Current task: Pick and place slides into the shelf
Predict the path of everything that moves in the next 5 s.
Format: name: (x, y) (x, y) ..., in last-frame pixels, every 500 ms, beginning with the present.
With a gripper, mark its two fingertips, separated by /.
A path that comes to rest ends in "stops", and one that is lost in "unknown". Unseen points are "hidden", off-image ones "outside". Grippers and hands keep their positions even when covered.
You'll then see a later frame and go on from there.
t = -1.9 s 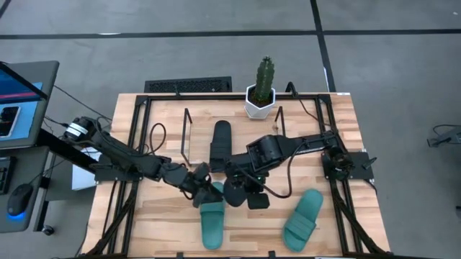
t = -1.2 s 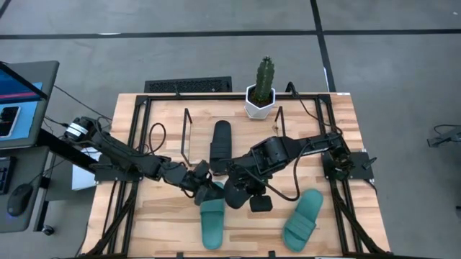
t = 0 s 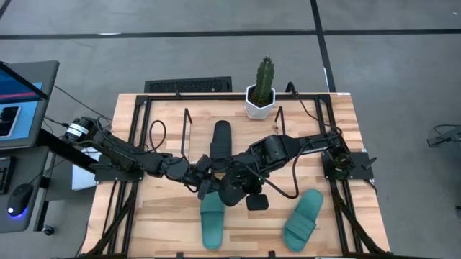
black slide sandal: (237, 179) (235, 176) (225, 158) (202, 141) (203, 149) (203, 157) (201, 156) (200, 153) stops
robot's left gripper: (229, 187)/(229, 187) (227, 188)/(228, 189) (215, 169)/(215, 170) (196, 153)/(197, 153) (200, 159)/(200, 159) (200, 174)/(200, 174) (195, 172)/(196, 172) (196, 169)/(197, 168) (197, 165)/(199, 164) stops
robot's right gripper: (244, 193)/(244, 192) (251, 198)/(249, 186) (268, 178)/(267, 164) (290, 161)/(288, 148) (309, 149)/(306, 138) (317, 146)/(314, 137) (316, 152)/(313, 143) (319, 157)/(315, 148) stops

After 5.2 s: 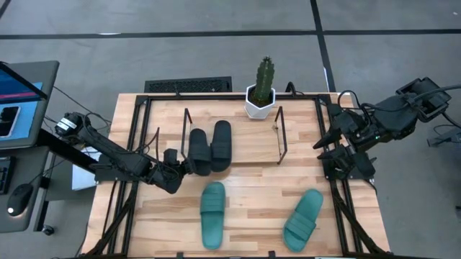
robot's left gripper: (195, 166)/(200, 164) (189, 170)/(196, 167) (188, 160)/(195, 158) (191, 161)/(198, 159) (187, 160)/(194, 158) (194, 153)/(200, 151) (194, 159)/(200, 157) (193, 157)/(200, 155) (194, 158)/(201, 156) (193, 162)/(201, 160) (190, 157)/(198, 156)
robot's right gripper: (317, 158)/(313, 150) (317, 158)/(313, 150) (317, 158)/(313, 150) (315, 161)/(311, 152) (314, 161)/(310, 153) (314, 161)/(310, 153) (314, 161)/(310, 153) (313, 162)/(310, 153) (311, 165)/(308, 156) stops

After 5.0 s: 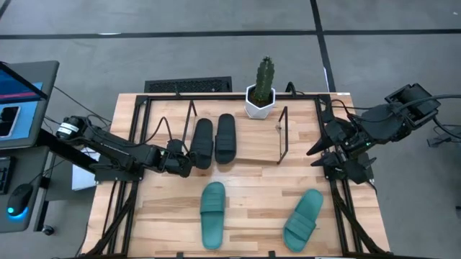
teal slide sandal: (303, 221) (303, 221) (303, 221) (303, 221) (303, 221) (303, 221) (303, 221) (302, 221) (299, 222) (290, 204) (274, 164)
robot's left gripper: (190, 157)/(198, 156) (189, 160)/(197, 159) (187, 160)/(193, 161) (179, 163)/(182, 166) (178, 172)/(180, 177) stops
robot's right gripper: (311, 165)/(307, 156) (311, 166)/(307, 156) (298, 179)/(296, 170) (284, 186)/(286, 180) (302, 211)/(305, 205) (297, 229)/(301, 222) (305, 223)/(311, 213) (301, 226)/(306, 217) (298, 238)/(298, 238) (288, 221)/(288, 221) (274, 176)/(274, 176)

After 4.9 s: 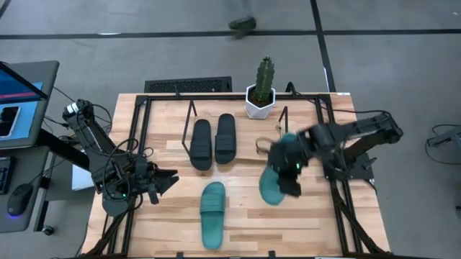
teal slide sandal: (279, 170) (259, 147) (252, 137) (254, 138) (249, 143) (246, 144) (246, 149) stops
robot's left gripper: (178, 171)/(180, 177) (177, 166)/(179, 171) (178, 164)/(180, 168) (178, 164)/(180, 168) (179, 164)/(180, 168) (179, 165)/(181, 168) (179, 165)/(181, 169) (179, 165)/(181, 169) (179, 166)/(181, 170) (181, 175)/(183, 182) (181, 186)/(183, 193)
robot's right gripper: (278, 184)/(278, 184) (260, 162)/(260, 162) (249, 146)/(249, 146) (254, 150)/(254, 150) (249, 154)/(249, 153) (244, 150)/(244, 150) (244, 152)/(243, 148) (248, 148)/(248, 141) (235, 145)/(234, 138) (228, 183)/(227, 177) (222, 203)/(222, 193)

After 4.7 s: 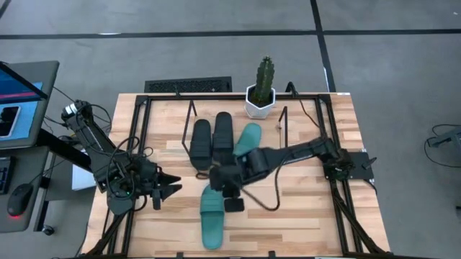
robot's left gripper: (182, 178)/(183, 185) (181, 188)/(182, 196) (191, 202)/(191, 210) (199, 227)/(200, 237) (201, 203)/(201, 214) (203, 206)/(203, 217) (208, 203)/(209, 213) (210, 199)/(211, 208) (212, 200)/(213, 208) (212, 202)/(212, 202) (217, 198)/(217, 198)
robot's right gripper: (221, 191)/(221, 184) (225, 211)/(226, 198) (244, 210)/(248, 196) (256, 235)/(265, 222) (258, 237)/(268, 227) (257, 235)/(268, 226) (254, 232)/(265, 223) (254, 232)/(265, 223) (252, 232)/(263, 223) (252, 233)/(263, 224) (256, 236)/(268, 228)

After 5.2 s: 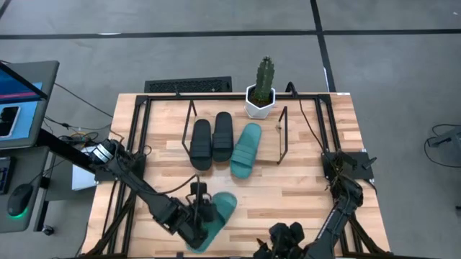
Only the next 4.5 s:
teal slide sandal: (211, 221) (204, 228) (195, 236) (190, 243) (188, 245) (189, 243) (193, 238) (232, 209) (233, 173) (230, 138)
robot's left gripper: (215, 204)/(215, 204) (207, 225)/(207, 225) (199, 226)/(199, 226) (198, 236)/(198, 236) (194, 240)/(194, 240) (194, 239)/(194, 239) (193, 239)/(193, 240) (183, 224)/(184, 226) (182, 210)/(182, 213) (167, 202)/(167, 206)
robot's right gripper: (258, 239)/(269, 231) (256, 237)/(268, 230) (248, 224)/(259, 218) (226, 228)/(237, 220) (215, 238)/(224, 227) (211, 241)/(218, 232) (219, 244)/(220, 242) (256, 224)/(257, 223) (253, 203)/(254, 202) (236, 153)/(238, 153)

